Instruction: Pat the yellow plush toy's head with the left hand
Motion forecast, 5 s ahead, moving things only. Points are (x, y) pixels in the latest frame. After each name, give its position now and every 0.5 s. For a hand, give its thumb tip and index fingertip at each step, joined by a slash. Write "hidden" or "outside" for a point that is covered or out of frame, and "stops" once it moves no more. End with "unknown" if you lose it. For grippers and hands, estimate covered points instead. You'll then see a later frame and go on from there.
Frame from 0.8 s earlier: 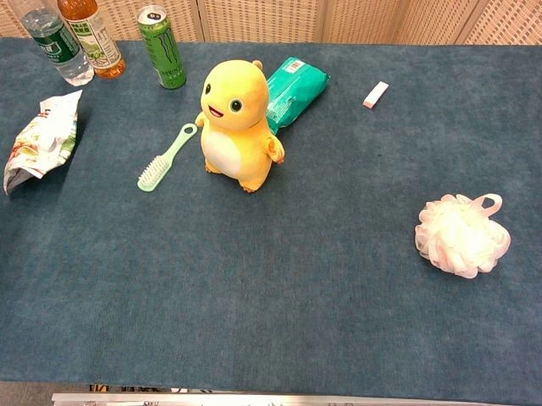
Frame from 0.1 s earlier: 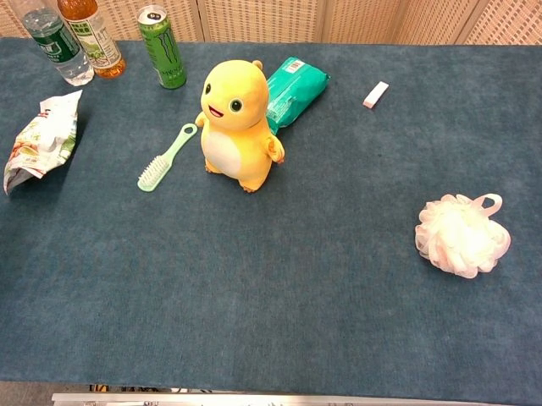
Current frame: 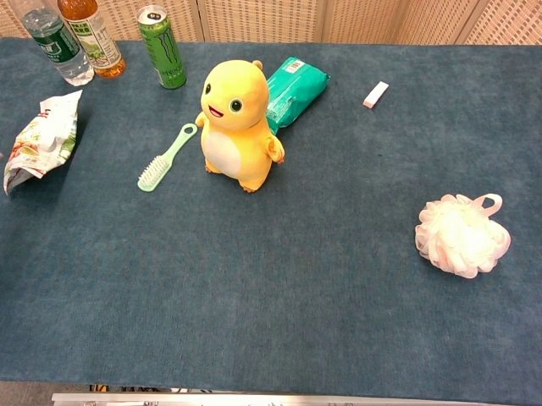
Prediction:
left robot hand: outside (120, 102)/(124, 2) (177, 97)/(186, 8) (231, 100)/(243, 19) (267, 87)/(278, 37) (272, 109)/(282, 53) (274, 100)/(283, 42) (275, 94)/(282, 40) (274, 105)/(282, 49) (276, 99)/(283, 42) (279, 105)/(285, 48)

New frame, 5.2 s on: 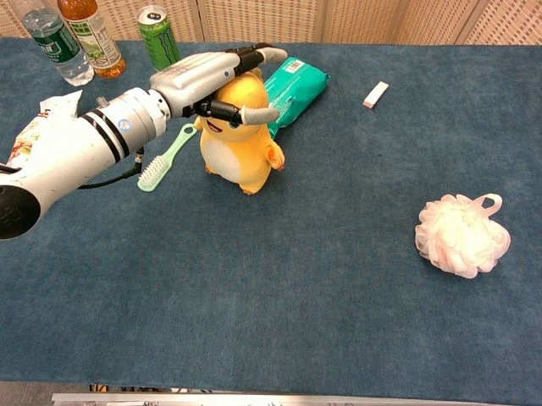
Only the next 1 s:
left robot hand: (279, 113)/(286, 56) (286, 132)/(302, 66) (263, 101)/(274, 34)

